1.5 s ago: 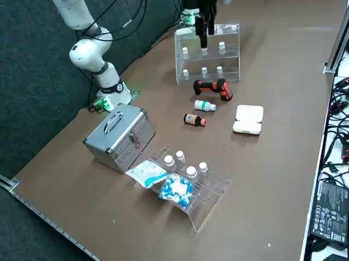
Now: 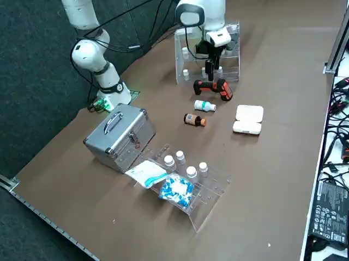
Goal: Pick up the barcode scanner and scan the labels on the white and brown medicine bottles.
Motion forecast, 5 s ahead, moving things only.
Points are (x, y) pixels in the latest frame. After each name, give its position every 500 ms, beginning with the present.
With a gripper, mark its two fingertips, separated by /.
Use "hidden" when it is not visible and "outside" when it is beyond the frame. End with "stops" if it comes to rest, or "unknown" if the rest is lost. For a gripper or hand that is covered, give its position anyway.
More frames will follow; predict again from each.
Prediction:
black and orange barcode scanner: (214, 89) (214, 89) (214, 89) (214, 89) (214, 89) (214, 89) (214, 86) (212, 80) (208, 77) (199, 79) (191, 82)
gripper: (211, 81)/(217, 70) (209, 86)/(216, 75) (207, 89)/(214, 78) (206, 93)/(214, 83) (206, 94)/(214, 84) (206, 95)/(214, 85) (208, 96)/(213, 88) (211, 90)/(214, 85) (205, 79)/(209, 75) (193, 83)/(197, 78) (185, 87)/(189, 82)

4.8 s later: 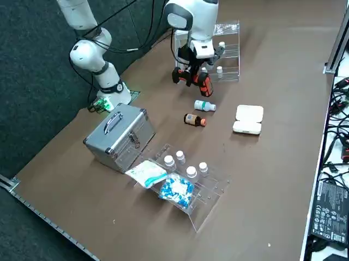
black and orange barcode scanner: (194, 80) (188, 83) (188, 84) (185, 88) (181, 92) (177, 96) (176, 100) (176, 101) (176, 102) (185, 95) (196, 82)
gripper: (189, 85)/(193, 81) (183, 88)/(187, 83) (183, 90)/(187, 85) (183, 88)/(187, 83) (178, 92)/(182, 86) (172, 100)/(176, 94) (170, 106)/(174, 99) (169, 107)/(174, 101) (170, 107)/(175, 101) (179, 99)/(183, 93) (190, 88)/(194, 82)

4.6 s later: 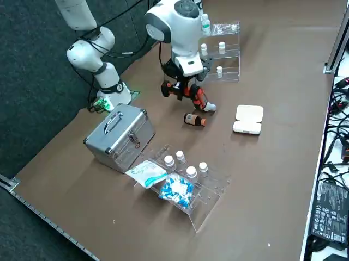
black and orange barcode scanner: (186, 94) (199, 80) (211, 75) (222, 72) (230, 75) (231, 80) (229, 83) (225, 85) (220, 88) (217, 89) (216, 89)
gripper: (181, 98)/(185, 91) (192, 87)/(195, 80) (205, 75)/(208, 69) (217, 76)/(220, 71) (225, 81)/(227, 75) (228, 87)/(231, 81) (225, 88)/(228, 83) (220, 93)/(223, 88) (216, 92)/(219, 87) (212, 94)/(215, 89) (214, 90)/(221, 80)

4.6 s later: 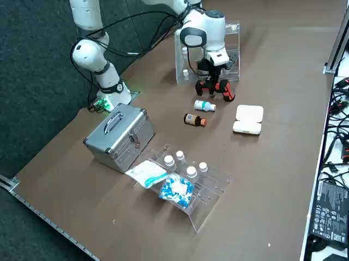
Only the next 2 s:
gripper: (212, 94)/(215, 89) (216, 87)/(222, 77) (218, 73)/(226, 61) (211, 72)/(218, 58) (200, 48)/(206, 34)

